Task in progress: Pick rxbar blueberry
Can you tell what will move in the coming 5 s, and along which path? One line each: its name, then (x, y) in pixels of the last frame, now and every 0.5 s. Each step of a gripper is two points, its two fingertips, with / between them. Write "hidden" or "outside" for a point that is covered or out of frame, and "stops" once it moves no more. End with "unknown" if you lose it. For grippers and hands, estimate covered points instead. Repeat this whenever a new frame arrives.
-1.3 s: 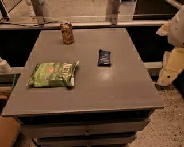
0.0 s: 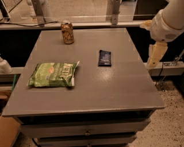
dark blue snack bar: (105, 58) (105, 58) (105, 58) (105, 58) (105, 58) (105, 58) (105, 58) (105, 58) (105, 58) (106, 59) (108, 61)
gripper: (140, 26)/(148, 68) (130, 26)/(145, 64) (125, 26)/(145, 63) (122, 26)/(145, 62) (113, 30)/(143, 61) (106, 35)/(139, 59) (99, 40)/(135, 58) (96, 47)/(131, 62) (95, 55)/(126, 64) (99, 55)/(121, 61) (104, 56)/(116, 59)

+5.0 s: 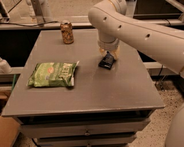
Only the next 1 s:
dark blue snack bar: (108, 61) (108, 54) (109, 48)
gripper: (104, 56)/(116, 59) (105, 49)/(117, 53) (106, 42)/(118, 48)

